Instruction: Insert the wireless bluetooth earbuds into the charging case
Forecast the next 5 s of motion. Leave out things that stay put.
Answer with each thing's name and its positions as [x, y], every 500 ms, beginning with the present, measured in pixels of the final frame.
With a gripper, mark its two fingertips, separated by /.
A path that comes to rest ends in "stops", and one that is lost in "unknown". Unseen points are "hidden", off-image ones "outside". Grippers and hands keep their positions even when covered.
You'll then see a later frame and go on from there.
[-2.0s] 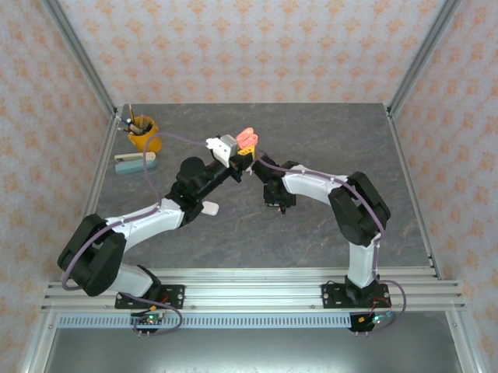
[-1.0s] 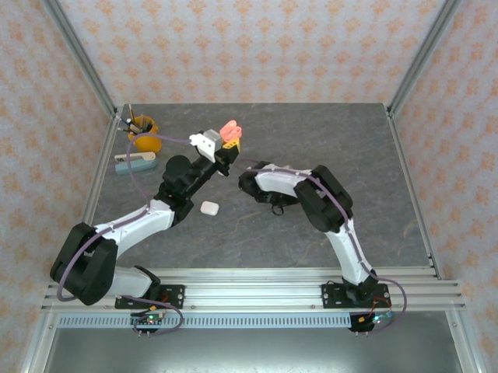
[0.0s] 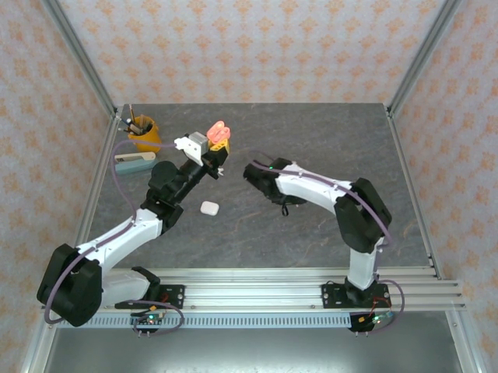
robot's right gripper: [290, 196]/[303, 195] [296, 198]/[303, 199] [296, 202]/[299, 202] [305, 197]/[307, 198] [296, 189]/[300, 190] [278, 200]/[281, 201] [286, 200]/[290, 200] [307, 195]/[313, 197] [300, 199]/[313, 206] [298, 200]/[309, 208] [297, 199]/[308, 206]

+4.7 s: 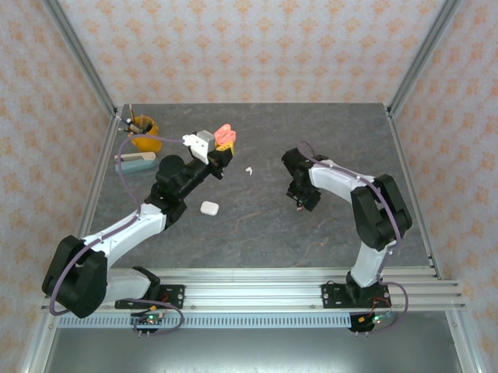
pink charging case: [225, 136] [225, 136] [226, 136] [226, 137] [229, 139] [240, 139] [254, 138] stops
robot's left gripper: [227, 139]/[231, 142] [227, 139]/[232, 142] [227, 139]/[232, 142] [228, 139]/[233, 142] [231, 142]/[236, 146] [240, 143]/[244, 147] [255, 140]/[260, 144] stops
robot's right gripper: [297, 198]/[308, 206] [298, 201]/[308, 208] [299, 204]/[306, 208] [303, 204]/[307, 207] [307, 179]/[311, 182] [295, 128]/[300, 130] [273, 131]/[278, 133] [263, 137]/[268, 138] stops

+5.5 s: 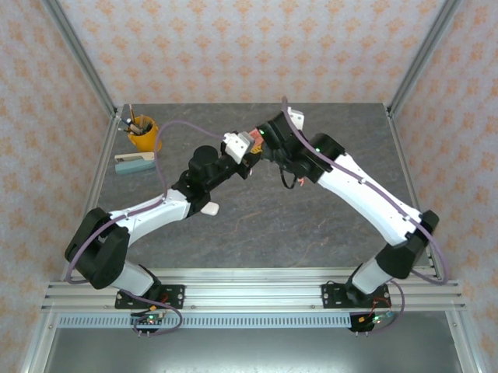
pink charging case: [255, 138] [238, 139] [221, 140] [211, 139] [207, 139] [206, 138] [208, 141] [210, 143] [213, 144] stops
robot's left gripper: [257, 141]/[261, 145] [240, 145]/[245, 149] [220, 144]/[225, 147] [211, 143]/[217, 146] [208, 141]/[214, 144] [208, 142]/[214, 145] [209, 145]/[215, 148] [211, 146]/[216, 149] [214, 147]/[219, 151] stops
robot's right gripper: [273, 144]/[277, 145] [293, 177]/[298, 179] [298, 204]/[302, 204] [294, 207]/[297, 207] [282, 205]/[288, 203] [267, 200]/[279, 198] [284, 198]/[297, 205] [282, 198]/[291, 210] [286, 200]/[294, 212] [287, 205]/[294, 216] [288, 208]/[292, 213]

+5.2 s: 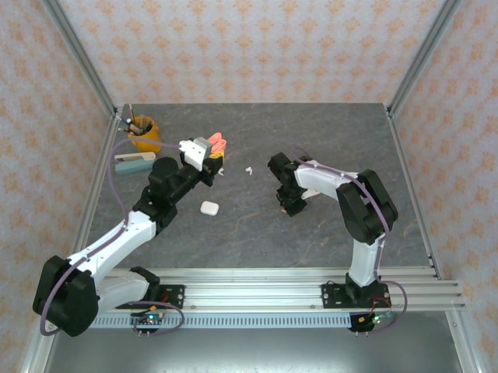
pink charging case: [216, 144] [218, 144] [224, 145] [239, 143] [252, 139] [255, 137] [256, 136] [258, 136] [258, 138] [255, 142] [245, 145]
pink earbud: [285, 209] hidden hidden hidden hidden hidden hidden hidden hidden [260, 144] [250, 147]
robot's left gripper: [217, 147]/[222, 150] [217, 147]/[222, 151] [223, 151]/[228, 154] [242, 150]/[246, 154] [258, 141]/[261, 145] [261, 141]/[264, 146] [261, 141]/[264, 146] [262, 141]/[265, 145] [263, 142]/[265, 147] [257, 149]/[260, 154] [246, 148]/[250, 153]
robot's right gripper: [288, 208]/[292, 213] [296, 206]/[298, 208] [294, 151]/[296, 152] [276, 129]/[278, 129] [260, 130]/[262, 129] [257, 128]/[258, 128] [253, 132]/[254, 132] [254, 136]/[264, 132] [260, 124]/[280, 120] [293, 109]/[311, 118] [298, 168]/[314, 175]

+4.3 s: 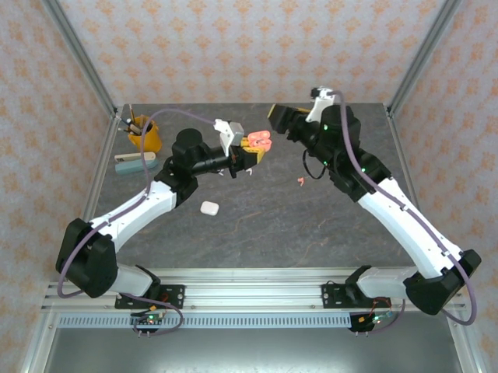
pink charging case: [259, 141] [247, 144] [243, 147] [243, 148] [243, 148] [244, 148] [244, 148] [244, 147] [249, 141] [255, 133] [261, 126]
pink earbud: [264, 143] [251, 146] [248, 149] [248, 150] [248, 150] [249, 150] [249, 149] [249, 148] [254, 142] [260, 135] [267, 127]
robot's left gripper: [261, 145]/[264, 150] [248, 148]/[252, 153] [245, 151]/[248, 156] [245, 152]/[248, 157] [245, 152]/[249, 157] [245, 152]/[249, 157] [246, 151]/[249, 156] [246, 150]/[250, 155] [249, 145]/[252, 149] [260, 136]/[264, 141] [263, 129]/[267, 134]
robot's right gripper: [274, 107]/[293, 110] [297, 151]/[315, 160] [297, 174]/[312, 178] [294, 177]/[308, 180] [296, 179]/[308, 180] [297, 179]/[306, 181] [298, 180]/[304, 181] [307, 181]/[314, 183] [309, 140]/[316, 142] [296, 104]/[303, 106] [275, 110]/[282, 109]

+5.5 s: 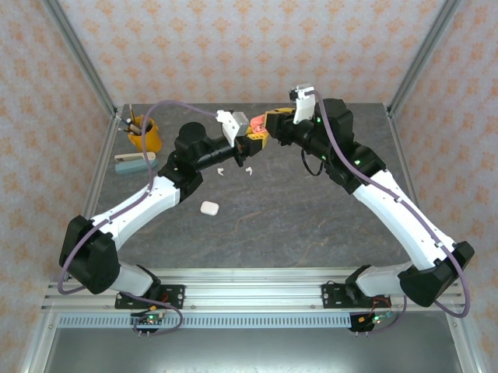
pink charging case: [261, 126] [261, 126] [261, 126] [261, 127] [261, 127] [263, 127] [266, 133] [271, 142] [290, 147] [298, 158] [303, 170]
robot's left gripper: [264, 129]/[267, 134] [264, 129]/[268, 134] [264, 130]/[267, 135] [264, 131]/[267, 136] [264, 131]/[268, 136] [265, 131]/[268, 136] [267, 136]/[270, 141] [272, 143]/[275, 148] [288, 147]/[291, 149] [306, 172]/[310, 173] [297, 177]/[317, 177]
robot's right gripper: [267, 114]/[274, 113] [267, 115]/[273, 113] [267, 119]/[274, 117] [266, 123]/[273, 121] [264, 122]/[280, 118] [276, 89]/[294, 89] [256, 104]/[270, 105] [271, 133]/[285, 133] [331, 145]/[345, 152] [329, 157]/[342, 165] [327, 155]/[343, 166]

